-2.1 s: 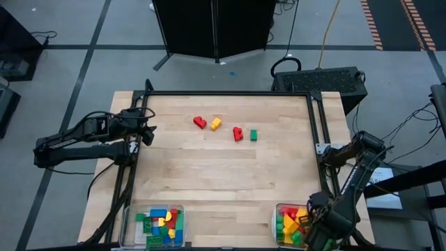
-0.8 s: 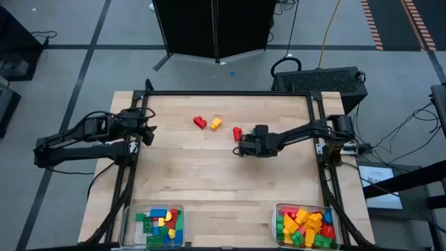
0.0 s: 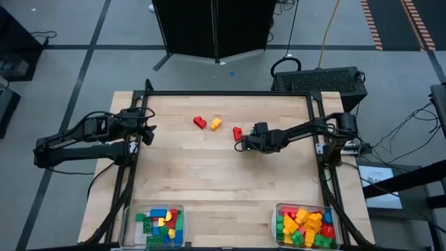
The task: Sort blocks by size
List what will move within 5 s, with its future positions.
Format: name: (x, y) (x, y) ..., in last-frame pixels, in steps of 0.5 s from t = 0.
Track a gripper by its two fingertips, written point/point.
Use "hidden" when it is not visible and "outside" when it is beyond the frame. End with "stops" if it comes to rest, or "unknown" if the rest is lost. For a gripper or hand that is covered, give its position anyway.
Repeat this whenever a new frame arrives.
small green block: (254, 135) (264, 157) (274, 178) (263, 194) (246, 208) (199, 215) (171, 218) (173, 223) (176, 226) stops
robot's right gripper: (254, 138)/(258, 138) (243, 140)/(248, 138) (268, 173)/(274, 173) (308, 221)/(314, 219) (286, 220)/(292, 218) (190, 220)/(193, 216) (169, 220)/(171, 216) (165, 221)/(169, 210) (206, 128)/(214, 122) (230, 109)/(240, 106) (231, 126)/(241, 125)

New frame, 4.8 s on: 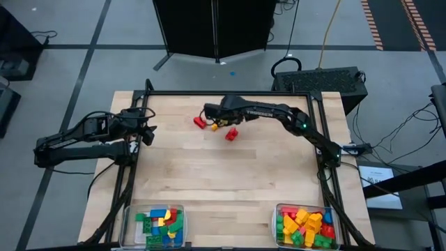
red block: (231, 134) (232, 137) (232, 141) hidden hidden hidden hidden (321, 224) stops
robot's right gripper: (235, 119)/(245, 116) (231, 136)/(241, 136) (228, 143)/(234, 142) (254, 163)/(261, 160) (298, 204)/(307, 203) (332, 230)/(341, 228) (314, 224)/(326, 220) (258, 190)/(271, 189) (214, 118)/(225, 118) (206, 119)/(214, 123) (215, 130)/(225, 133)

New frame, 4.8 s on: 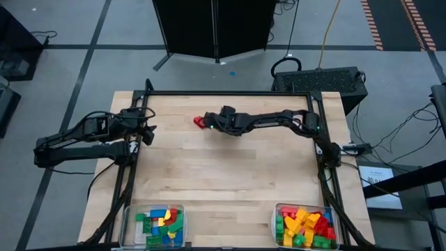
robot's right gripper: (211, 120)/(220, 124) (222, 126)/(233, 129) (221, 120)/(230, 124) (226, 127)/(232, 129) (221, 139)/(226, 139) (267, 185)/(272, 184) (292, 218)/(298, 216) (288, 219)/(300, 216) (261, 214)/(272, 211) (202, 148)/(210, 142) (197, 130)/(204, 120)

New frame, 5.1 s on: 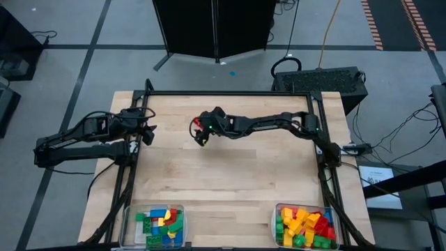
robot's right gripper: (195, 129)/(203, 119) (193, 127)/(202, 118) (200, 129)/(206, 123) (201, 130)/(203, 129) (192, 121)/(198, 117) (189, 115)/(199, 110) (193, 120)/(203, 114) (193, 120)/(204, 115) (190, 118)/(199, 113) (195, 122)/(204, 117) (197, 129)/(206, 125)

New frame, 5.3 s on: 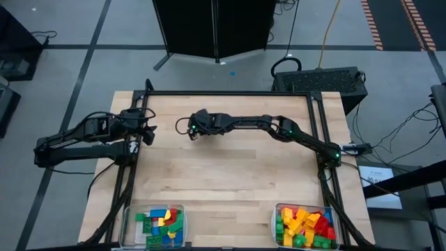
robot's left gripper: (149, 120)/(157, 126) (149, 120)/(157, 126) (149, 120)/(157, 126) (149, 121)/(157, 127) (149, 121)/(157, 127) (151, 123)/(158, 129) (143, 108)/(148, 115) (75, 84)/(71, 96) (46, 109)/(30, 125) (48, 107)/(34, 119) (79, 128)/(72, 140)
robot's right gripper: (202, 129)/(204, 128) (202, 129)/(202, 129) (235, 160)/(235, 160) (264, 210)/(264, 210) (300, 235)/(300, 235) (296, 236)/(303, 232) (260, 216)/(262, 205) (311, 173)/(310, 165) (362, 172)/(362, 171) (359, 174)/(359, 174) (339, 181)/(339, 181)

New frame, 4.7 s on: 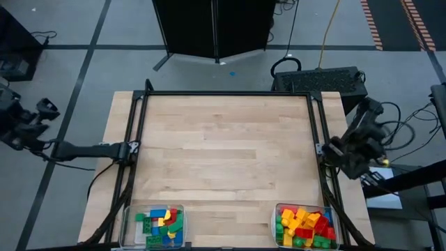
robot's left gripper: (65, 114)/(55, 126) (76, 131)/(72, 143) (18, 136)/(12, 149) (97, 125)/(94, 140) (157, 125)/(154, 136) (168, 143)/(162, 154) (171, 147)/(165, 158) (168, 144)/(162, 155) (171, 150)/(165, 161) (174, 152)/(169, 164) (175, 144)/(172, 156)
robot's right gripper: (351, 177)/(351, 177) (338, 181)/(338, 181) (337, 182)/(337, 182) (333, 186)/(333, 186) (335, 183)/(335, 183) (321, 186)/(321, 186) (296, 177)/(296, 177) (345, 138)/(345, 137) (330, 160)/(330, 160) (285, 167)/(285, 167) (283, 166)/(283, 166)

